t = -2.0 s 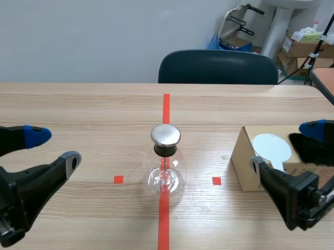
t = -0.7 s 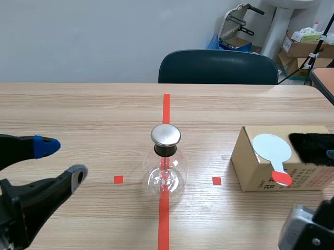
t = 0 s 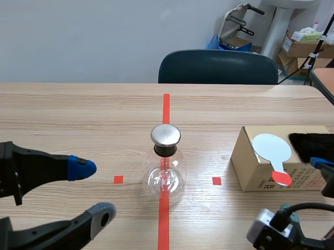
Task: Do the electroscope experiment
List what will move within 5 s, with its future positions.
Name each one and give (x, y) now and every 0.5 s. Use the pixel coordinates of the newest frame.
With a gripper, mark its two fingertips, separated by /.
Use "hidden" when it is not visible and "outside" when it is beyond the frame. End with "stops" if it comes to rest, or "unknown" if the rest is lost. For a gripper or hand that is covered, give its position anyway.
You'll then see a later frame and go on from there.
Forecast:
robot's left gripper: (97, 172)/(112, 205) (113, 179)/(131, 222) (117, 165)/(137, 203) (126, 165)/(148, 203) (126, 165)/(148, 203) (126, 165)/(148, 203) (126, 165)/(148, 203) (126, 165)/(148, 203) (126, 165)/(148, 203) (126, 168)/(147, 206) (126, 168)/(147, 207)
robot's right gripper: (283, 207)/(311, 166) (272, 191)/(299, 152) (263, 190)/(286, 151) (270, 184)/(285, 159) (270, 181)/(281, 162) (274, 172)/(275, 171) stops

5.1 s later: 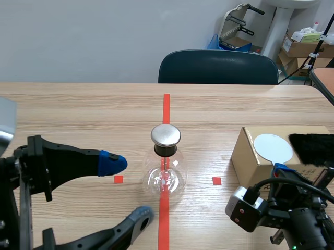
white plastic paddle: (275, 153) (274, 153) (273, 153) (273, 138) (269, 116) (246, 110) (234, 112) (227, 119) stops
robot's left gripper: (126, 167)/(148, 205) (129, 170)/(153, 206) (129, 172)/(152, 209) (132, 177)/(149, 205) (131, 174)/(131, 174) (136, 173)/(136, 173) (138, 176)/(138, 176) (147, 181)/(147, 181) (145, 178)/(145, 178) (132, 172)/(132, 172) (130, 177)/(130, 177)
robot's right gripper: (275, 172)/(276, 171) (275, 172)/(276, 171) (274, 172)/(274, 171) (277, 164)/(278, 164) (269, 138)/(269, 137) (244, 128)/(244, 127) (237, 129)/(237, 128) (227, 137)/(228, 136) stops

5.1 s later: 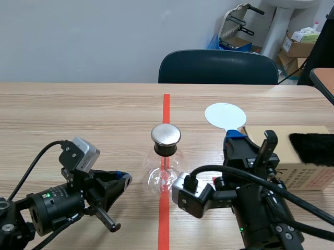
white plastic paddle: (227, 121) (227, 121) (227, 121) (227, 121) (226, 120) (226, 120) (226, 120) (219, 123) (203, 126) (184, 130) (171, 134)
robot's right gripper: (229, 139)/(229, 138) (229, 139)/(229, 138) (229, 139)/(229, 138) (229, 138)/(229, 138) (229, 138)/(229, 138) (229, 138)/(229, 138) (229, 138)/(229, 138) (222, 139)/(222, 138) (210, 149)/(210, 148) (191, 150)/(191, 149) (181, 154)/(181, 153)

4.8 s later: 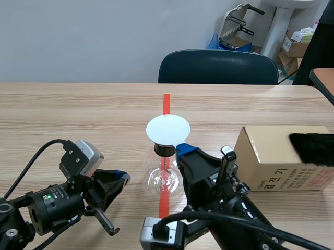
white plastic paddle: (171, 134) (171, 134) (171, 134) (204, 126) (245, 122) (237, 123) (195, 128) (175, 133) (174, 133) (206, 128) (237, 123)
robot's right gripper: (181, 154)/(181, 153) (181, 154)/(181, 153) (181, 154)/(181, 153) (208, 145)/(208, 144) (249, 140)/(249, 140) (241, 140)/(241, 140) (197, 148)/(197, 147) (184, 153)/(184, 152) (184, 153)/(184, 152) (199, 147)/(199, 147) (238, 140)/(239, 140)

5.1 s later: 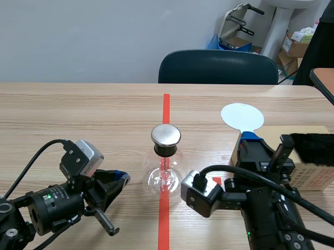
white plastic paddle: (244, 122) (250, 122) (253, 122) (252, 120) (258, 124) (279, 135) (307, 148) (327, 159) (319, 162) (316, 164) (329, 165)
robot's left gripper: (128, 177)/(128, 177) (128, 177)/(128, 177) (128, 177)/(128, 177) (128, 177)/(128, 177) (128, 178)/(128, 178) (122, 183)/(122, 183) (112, 216)/(112, 216) (118, 246)/(118, 249) (111, 209)/outside (111, 211)/outside (110, 207)/outside
robot's right gripper: (243, 140)/(244, 140) (252, 140)/(252, 140) (252, 140)/(252, 140) (252, 140)/(252, 140) (252, 139)/(252, 138) (311, 141)/(311, 141) outside outside (328, 185)/(328, 185) outside outside

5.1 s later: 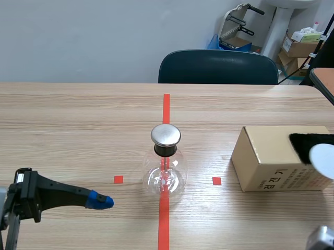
white plastic paddle: (331, 166) hidden (326, 164) (317, 164) (322, 163) hidden (333, 159) hidden hidden (331, 157) (318, 164)
robot's left gripper: (110, 207)/outside (111, 203)/outside (111, 196)/outside (111, 195)/outside (115, 193)/outside (116, 195)/outside (116, 196)/outside (116, 193)/outside (116, 192)/outside (115, 190)/(127, 247) (115, 190)/(127, 247)
robot's right gripper: outside (331, 191)/(332, 190) outside outside outside (321, 187)/(322, 186) (324, 187)/(325, 187) outside outside outside (330, 187)/(330, 186)

